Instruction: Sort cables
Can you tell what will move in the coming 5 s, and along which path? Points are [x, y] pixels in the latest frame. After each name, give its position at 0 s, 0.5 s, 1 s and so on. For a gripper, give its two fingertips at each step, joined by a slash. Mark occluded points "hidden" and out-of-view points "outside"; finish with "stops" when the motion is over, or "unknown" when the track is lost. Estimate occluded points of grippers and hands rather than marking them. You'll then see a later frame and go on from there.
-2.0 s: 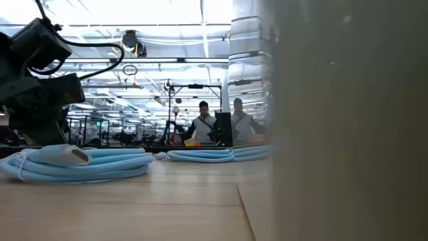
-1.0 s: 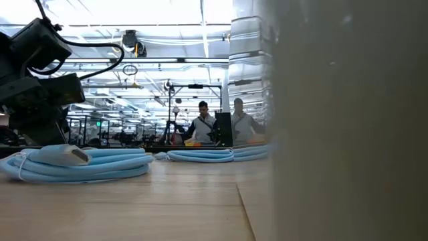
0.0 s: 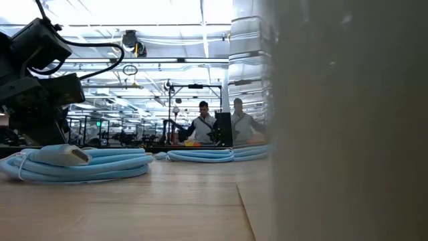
robot's left gripper: [73, 157]/[72, 156] [80, 153]/[78, 152] [130, 13]/[128, 9] outside [166, 29]/[166, 26] [160, 35]/[160, 33] [166, 23]/[166, 21] [165, 15]/[165, 12] [164, 10]/[164, 7] [162, 6]/[163, 2] [161, 2]/outside
robot's right gripper: outside outside outside outside outside [294, 70]/[299, 71] [258, 109]/[260, 108] [273, 130]/[273, 125] [256, 129]/[256, 126] [255, 130]/[253, 126] [256, 140]/[254, 136]

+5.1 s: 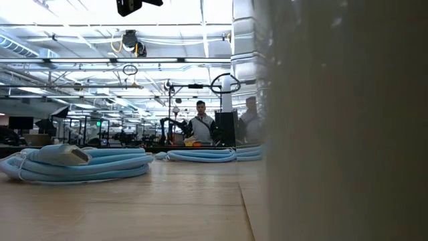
white plastic basket: [332, 120] [332, 120] [332, 120] [332, 120] [332, 120] [332, 120] [331, 120] [323, 121] [310, 129] stops
robot's left gripper: [161, 2]/outside outside outside outside [165, 5]/[165, 1] [164, 4]/[164, 0] [163, 3]/outside [163, 3]/outside [163, 4]/outside [165, 2]/outside outside
robot's right gripper: [256, 140]/[255, 137] [260, 129]/[259, 127] [273, 95]/[274, 95] [280, 104]/[282, 103] [274, 129]/[274, 128] [270, 144]/[268, 141] [259, 140]/[258, 138] [256, 144]/[254, 142] [258, 145]/[258, 145] [251, 125]/[251, 125] [265, 135]/[264, 133]

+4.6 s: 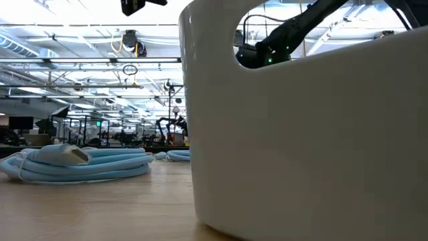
robot's left gripper: [166, 2]/outside outside outside outside outside outside outside outside outside outside outside
robot's right gripper: [249, 123]/[249, 123] [267, 129]/[267, 127] [265, 113]/[265, 110] [265, 122]/[264, 119] [247, 117]/[246, 114] [269, 124]/[269, 122] [267, 139]/[267, 137] [267, 146]/[266, 144] [268, 145]/[268, 145] [264, 90]/[264, 90] [296, 29]/[295, 30]

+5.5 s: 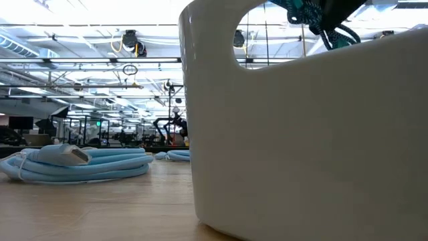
dark green braided cable: [318, 22] [363, 18] [381, 29] [387, 42] hidden hidden hidden hidden hidden hidden hidden
robot's left gripper: outside outside outside outside outside [149, 111]/[148, 110] [204, 108]/[204, 107] [186, 154]/[182, 153] [201, 132]/[198, 129] [205, 137]/[202, 135] [197, 163]/[197, 163]
robot's right gripper: [324, 30]/[322, 31] [384, 35]/[381, 36] outside outside/[404, 72] outside outside outside outside outside outside outside

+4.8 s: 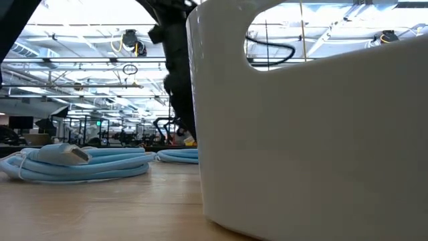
light blue coiled cable: [191, 157] [190, 156] [144, 86] hidden hidden hidden hidden hidden hidden hidden hidden
robot's left gripper: [206, 147]/[205, 147] [190, 158]/[190, 158] [117, 35]/[116, 30] outside outside stops

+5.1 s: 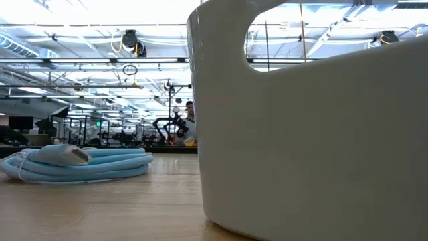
robot's left gripper: outside outside outside outside outside outside [66, 76]/[66, 64] [132, 101]/[141, 97] [131, 132]/[142, 130] [129, 144]/[140, 143] [137, 144]/[137, 144]
robot's right gripper: outside outside outside outside outside outside outside [238, 1]/[244, 9] outside outside outside

